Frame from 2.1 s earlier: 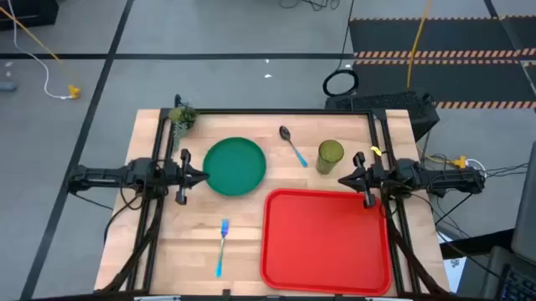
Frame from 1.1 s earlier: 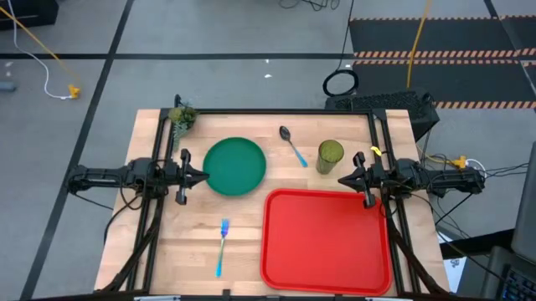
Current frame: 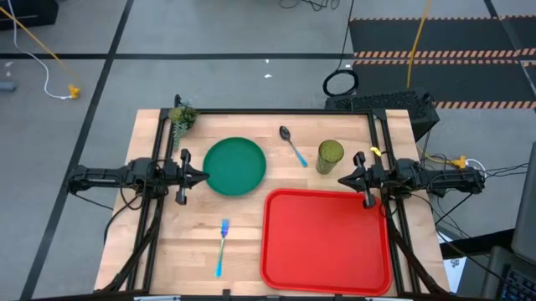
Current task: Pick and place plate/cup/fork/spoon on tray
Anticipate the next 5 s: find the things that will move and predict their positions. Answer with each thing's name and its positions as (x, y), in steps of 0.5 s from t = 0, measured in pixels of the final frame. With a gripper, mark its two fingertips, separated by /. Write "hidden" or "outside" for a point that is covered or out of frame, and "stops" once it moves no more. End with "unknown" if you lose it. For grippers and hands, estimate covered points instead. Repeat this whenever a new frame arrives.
robot's left gripper: (210, 175)/(209, 177) (210, 175)/(209, 177) (210, 175)/(209, 177) (210, 175)/(209, 177) (210, 175)/(209, 177) (210, 175)/(209, 177) (191, 170)/(190, 172) (198, 164)/(197, 167) (239, 178)/(239, 180) (254, 177)/(254, 179) (250, 187)/(250, 189)
robot's right gripper: (338, 182)/(338, 182) (339, 181)/(339, 181) (346, 169)/(346, 169) (354, 162)/(354, 162) (341, 156)/(341, 156) (330, 158)/(330, 158) (327, 159)/(327, 159) (329, 163)/(329, 163) (330, 169)/(330, 167) (329, 170)/(330, 160) (327, 167)/(327, 158)

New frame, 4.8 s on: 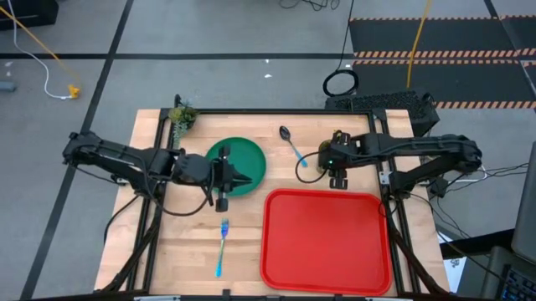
green translucent cup: (329, 157) hidden hidden hidden (362, 217) (375, 225) (376, 214) (375, 209) stops
robot's left gripper: (252, 180)/(252, 182) (251, 192)/(250, 194) (252, 191)/(252, 193) (253, 191)/(253, 193) (254, 191)/(254, 193) (255, 190)/(255, 192) (260, 193)/(259, 195) (262, 193)/(261, 195) stops
robot's right gripper: (327, 168)/(327, 157) (328, 165)/(328, 162) (335, 173)/(335, 172) (349, 188)/(349, 188) (364, 216)/(364, 216) (379, 228)/(379, 228) (375, 219)/(375, 219) (373, 212)/(373, 212) (373, 212)/(373, 211) (370, 215)/(372, 212) (368, 214)/(371, 209)

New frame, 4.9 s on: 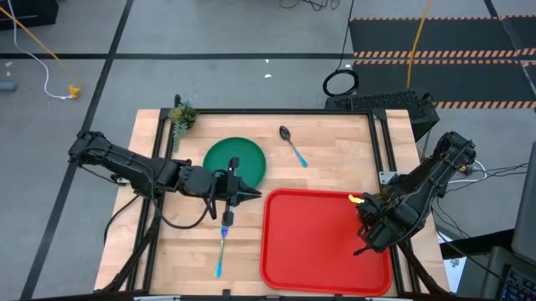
green round plate: (234, 166) (234, 166) (234, 166) (234, 166) (234, 166) (234, 166) (234, 166) (234, 166) (234, 166) (235, 167) (249, 180)
robot's left gripper: (262, 193)/(262, 195) (274, 198)/(273, 200) (282, 187)/(283, 189) (280, 181)/(280, 182) (278, 184)/(279, 186) (277, 190)/(277, 192) (268, 186)/(268, 187) (252, 188)/(254, 192) (251, 186)/(255, 192) (251, 192)/(252, 194) (246, 200)/(247, 200)
robot's right gripper: (369, 215)/(373, 210) (367, 216)/(371, 211) (356, 213)/(359, 208) (344, 214)/(345, 208) (341, 220)/(343, 213) (341, 220)/(343, 214) (336, 220)/(338, 214) (326, 227)/(327, 220) (321, 221)/(322, 214) (318, 218)/(318, 211) (319, 217)/(320, 210)

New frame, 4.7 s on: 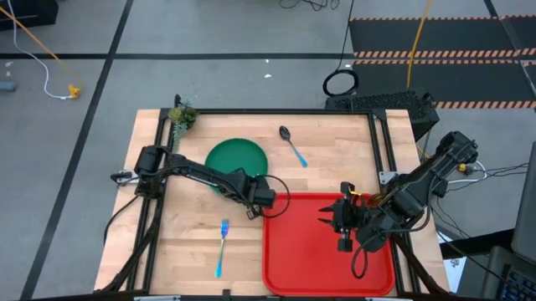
green round plate: (236, 168) (258, 187) (280, 207) (310, 239) (324, 250) (327, 245) (328, 242) (326, 240) (328, 243) stops
robot's left gripper: (249, 193)/(250, 194) (246, 205)/(246, 206) (263, 236)/(263, 236) (287, 267)/(286, 267) (298, 274)/(297, 274) (302, 267)/(302, 267) (303, 261)/(302, 262) (304, 260)/(303, 262) (305, 267)/(303, 269) (306, 265)/(303, 270) (289, 247)/(286, 252)

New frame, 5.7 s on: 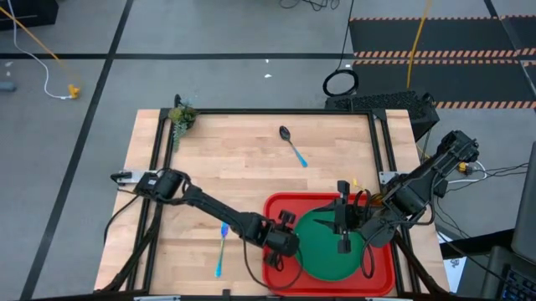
robot's left gripper: (293, 236)/(291, 242) (296, 234)/(294, 240) (301, 240)/(300, 246) (291, 224)/(290, 230) (259, 207)/(259, 212) (238, 214)/(239, 219) (211, 234)/(215, 238) (209, 245)/(214, 247) (219, 238)/(227, 241) stops
robot's right gripper: (313, 218)/(313, 211) (313, 218)/(313, 211) (313, 218)/(313, 211) (314, 217)/(314, 210) (317, 214)/(317, 207) (317, 214)/(318, 207) (315, 216)/(316, 209) (306, 211)/(306, 204) (302, 207)/(302, 200) stops

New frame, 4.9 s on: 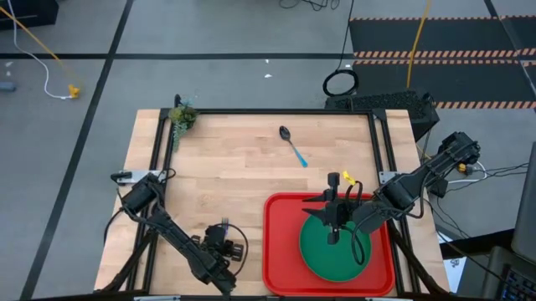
iridescent fork with blue handle: (222, 248) (223, 247) (226, 239) (251, 236) (279, 238) (296, 237) (294, 235) (292, 241) stops
robot's left gripper: (218, 238)/(227, 240) (225, 239)/(227, 240) (229, 231)/(229, 231) (250, 220)/(251, 220) (286, 227)/(286, 227) (298, 228)/(299, 228) (297, 227)/(298, 227) (294, 233)/(295, 234) (293, 232)/(296, 233) (286, 228)/(290, 229) (287, 249)/(288, 253)
robot's right gripper: (302, 207)/(302, 200) (302, 208)/(302, 200) (302, 207)/(302, 200) (304, 207)/(304, 200) (320, 210)/(319, 203) (333, 226)/(332, 219) (334, 233)/(332, 226) stops

